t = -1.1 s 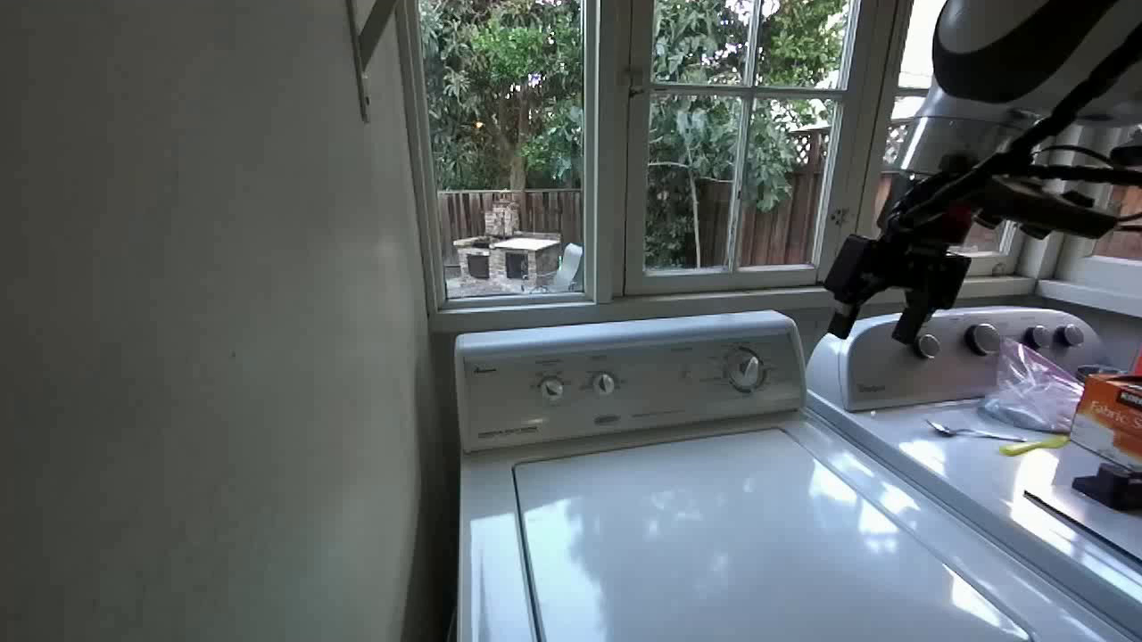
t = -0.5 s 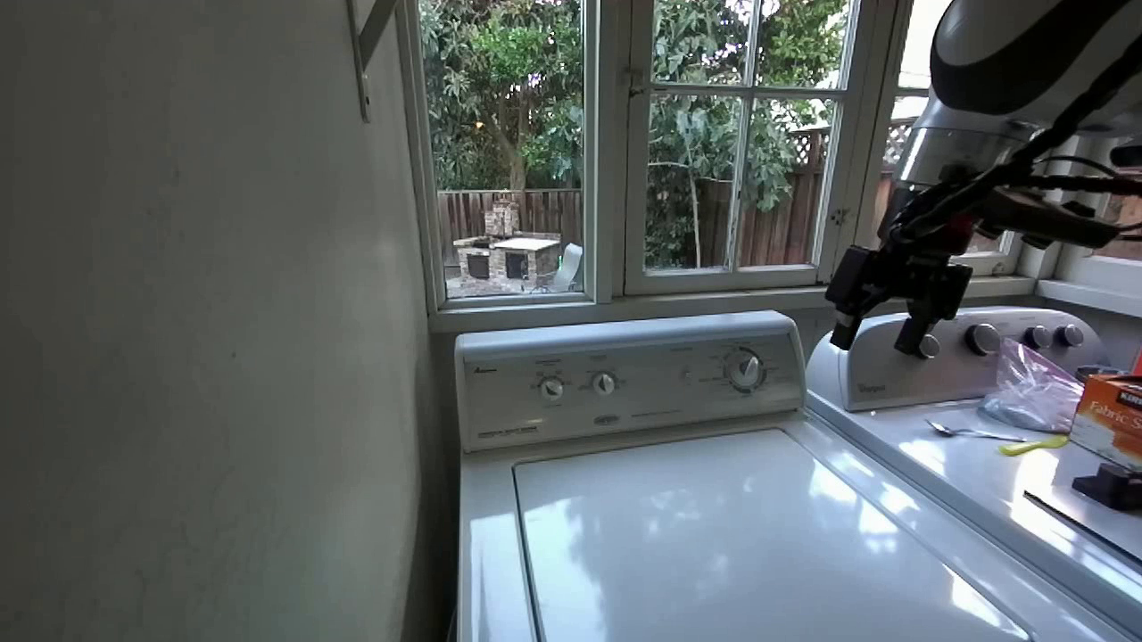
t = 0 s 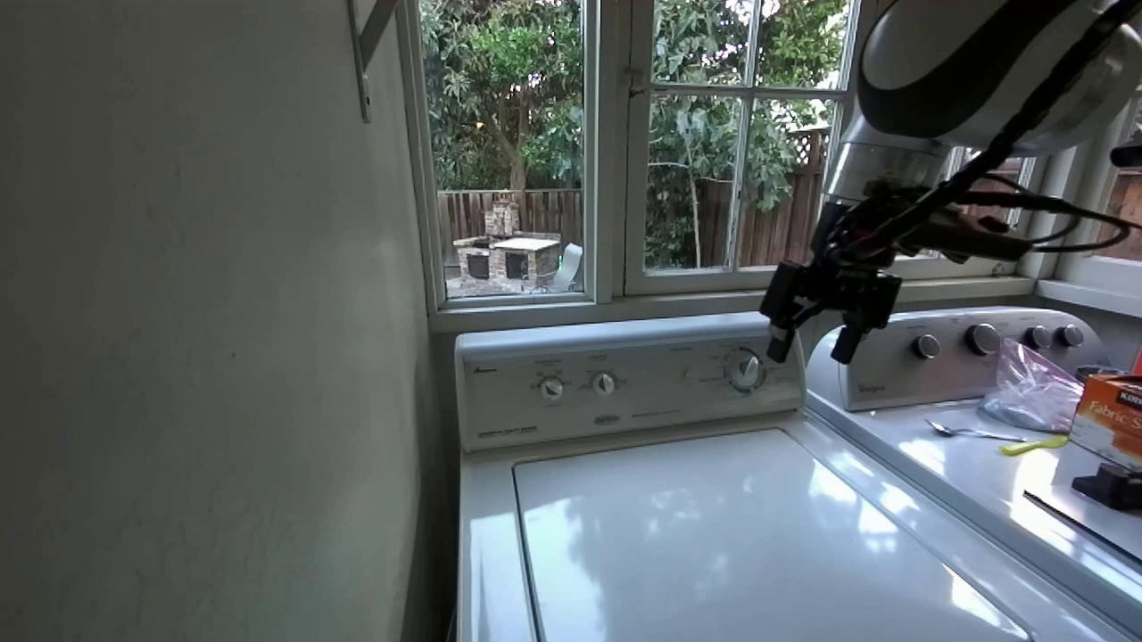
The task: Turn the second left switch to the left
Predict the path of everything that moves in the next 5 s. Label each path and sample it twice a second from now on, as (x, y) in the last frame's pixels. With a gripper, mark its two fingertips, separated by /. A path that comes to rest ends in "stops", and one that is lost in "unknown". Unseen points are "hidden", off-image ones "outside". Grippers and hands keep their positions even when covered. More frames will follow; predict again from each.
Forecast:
gripper: (839, 362)/(780, 362) (736, 385)/(675, 388) (675, 368)/(624, 376) (648, 357)/(600, 365) (654, 352)/(607, 362) (654, 359)/(606, 370) (643, 373)/(594, 380) (636, 374)/(590, 379) (629, 373)/(591, 379) (620, 378)/(597, 382) (620, 379)/(598, 383)

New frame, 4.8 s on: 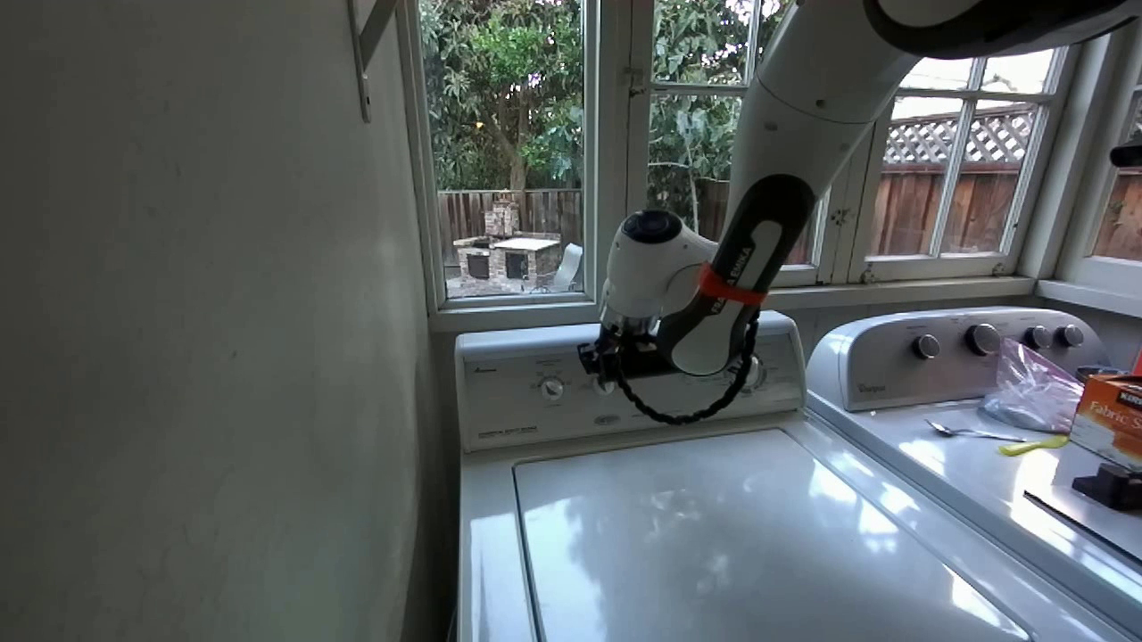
gripper: (622, 376)/(600, 380) (614, 382)/(596, 385) (611, 382)/(603, 383) (609, 382)/(603, 385) (608, 381)/(604, 385) (607, 380)/(604, 385) (606, 379)/(605, 385) (604, 379)/(606, 385) (604, 378)/(606, 385) (591, 362)/(598, 384) (628, 339)/(632, 384)

